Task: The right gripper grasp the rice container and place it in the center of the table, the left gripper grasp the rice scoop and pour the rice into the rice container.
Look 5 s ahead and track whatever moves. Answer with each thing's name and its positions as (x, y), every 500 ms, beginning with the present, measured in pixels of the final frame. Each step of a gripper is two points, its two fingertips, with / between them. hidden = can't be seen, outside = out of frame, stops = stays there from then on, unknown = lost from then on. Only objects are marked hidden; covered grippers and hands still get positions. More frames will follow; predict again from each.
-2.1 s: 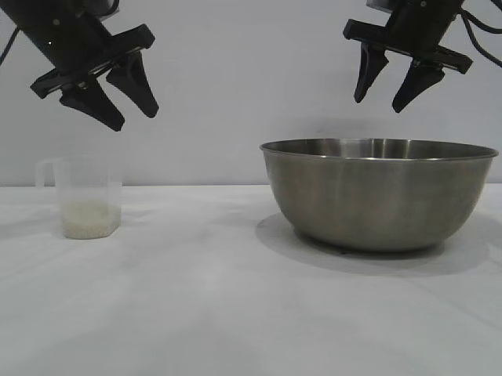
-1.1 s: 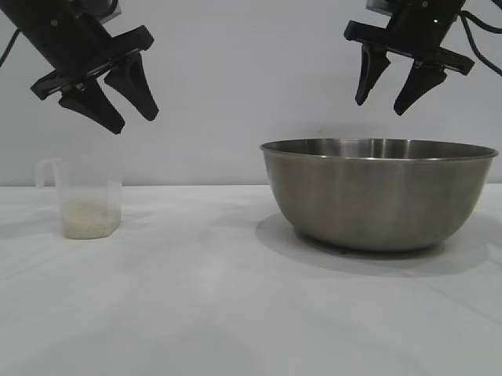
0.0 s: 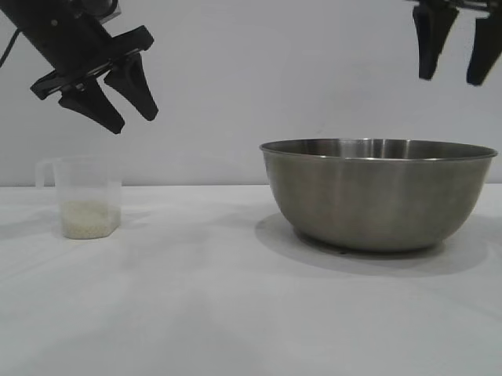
stainless steel bowl: (378, 193) (378, 193) (371, 192) (348, 191) (301, 195) (276, 200) stops
left gripper: (120, 130)/(154, 117) (120, 130)/(154, 117) (120, 130)/(153, 117) (118, 131)/(152, 118) (118, 132)/(151, 119) (118, 132)/(151, 119) (117, 131)/(150, 119) (115, 131)/(148, 119) (105, 131)/(139, 119) stops
right gripper: (425, 78)/(474, 84) (433, 155)/(484, 160) (431, 177)/(469, 182) (439, 177)/(447, 179) (388, 176)/(405, 180) (349, 174)/(390, 182) (382, 105)/(429, 111) (440, 23)/(487, 19) outside outside outside

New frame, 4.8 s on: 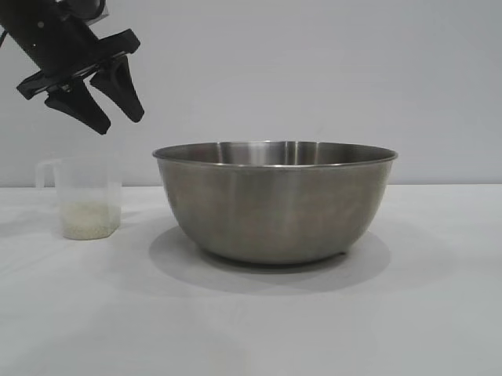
left gripper: (105, 131)/(139, 119) (105, 131)/(139, 119) (105, 131)/(139, 119) (107, 129)/(141, 116) (99, 93)/(132, 80) (51, 38)/(88, 24) outside outside outside outside outside

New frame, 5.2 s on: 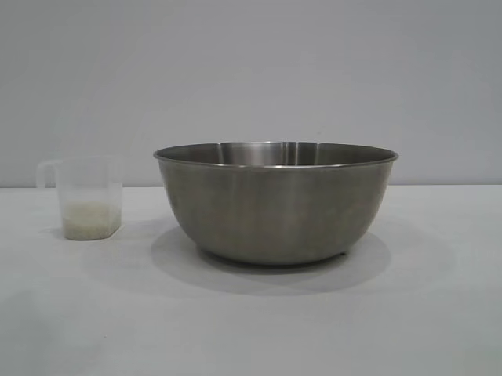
clear plastic measuring cup: (87, 197) (87, 197) (87, 197) (87, 197) (87, 197) (87, 197) (87, 197) (91, 194) (96, 190) (108, 159) (149, 102)
left gripper: outside outside outside (2, 159)/(10, 154) (11, 171)/(16, 162) (34, 178)/(43, 168) (50, 183)/(61, 176) (64, 177)/(75, 173) (78, 169)/(88, 168) (94, 134)/(103, 138) (137, 71)/(146, 76)

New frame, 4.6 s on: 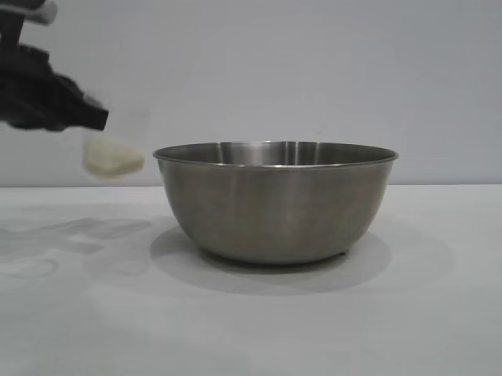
clear plastic measuring cup: (115, 139) (157, 93) (199, 47) (219, 59) (231, 75) (242, 86) (245, 90) (241, 91) (243, 90) (256, 79) (237, 38)
left gripper: (99, 114)/(107, 120) (146, 60)/(155, 64) (194, 7)/(204, 9) (226, 16)/(235, 10) (252, 35)/(258, 26) (272, 49)/(276, 39) (278, 57)/(283, 46) (277, 63)/(283, 53) (279, 61)/(285, 50) (275, 42)/(280, 32) (225, 4)/(234, 2)

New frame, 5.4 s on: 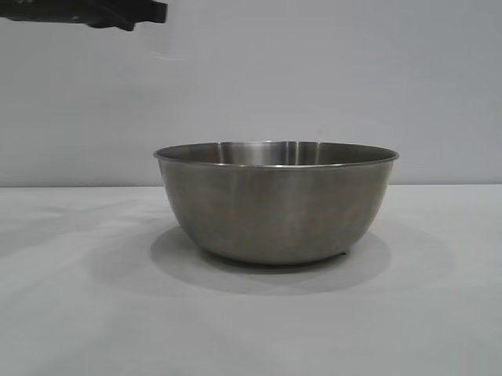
clear plastic measuring cup: (173, 27) (112, 76) (73, 130) (75, 161) (81, 190) (89, 197) stops
left gripper: (158, 13)/(166, 13) (98, 53)/(107, 51) (57, 104)/(67, 100) (56, 131)/(66, 126) (58, 155)/(67, 149) (53, 185)/(56, 166) (35, 199)/(30, 174) (27, 123)/(15, 94) (4, 74)/(0, 52) outside outside

